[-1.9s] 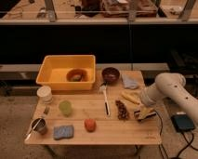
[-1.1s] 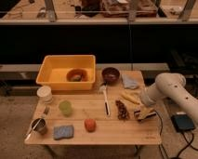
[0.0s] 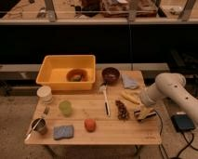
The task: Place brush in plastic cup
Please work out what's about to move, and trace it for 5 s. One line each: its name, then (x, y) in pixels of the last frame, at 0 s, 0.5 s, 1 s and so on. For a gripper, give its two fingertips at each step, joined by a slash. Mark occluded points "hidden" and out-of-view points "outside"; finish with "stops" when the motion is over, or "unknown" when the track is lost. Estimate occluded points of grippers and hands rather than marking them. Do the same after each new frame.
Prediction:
robot's right gripper: (139, 116)/(131, 95) (139, 116)/(131, 95) (140, 112)/(128, 93) (139, 106)/(120, 95) (138, 103)/(119, 94) (130, 97)/(114, 89) (128, 94)/(113, 87) (116, 86)/(100, 86) (112, 89)/(97, 90) (110, 93)/(97, 95) (109, 96)/(98, 97)

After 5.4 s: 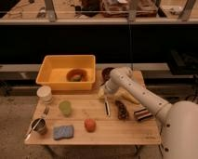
white and black dish brush: (105, 98) (105, 98) (104, 99) (105, 97) (107, 94) (106, 92) (104, 93) (97, 94) (88, 98) (83, 104) (85, 103)
robot's right gripper: (109, 96)/(98, 98) (109, 96)/(98, 98) (105, 98)/(102, 98) (106, 98)/(104, 98) (109, 92)/(107, 92) (106, 91)/(105, 92) (105, 92)/(103, 94) (100, 91)/(99, 93) (86, 96)/(86, 98) (82, 103)/(83, 105) (86, 102)/(86, 104)

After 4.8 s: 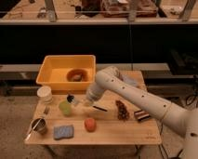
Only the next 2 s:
white and black dish brush: (86, 104) (83, 101) (79, 102) (79, 105) (78, 106)
robot's right gripper: (85, 103)/(85, 105) (84, 100)/(84, 102) (79, 101)/(79, 103) (79, 103)/(78, 106) (79, 99)/(77, 113)

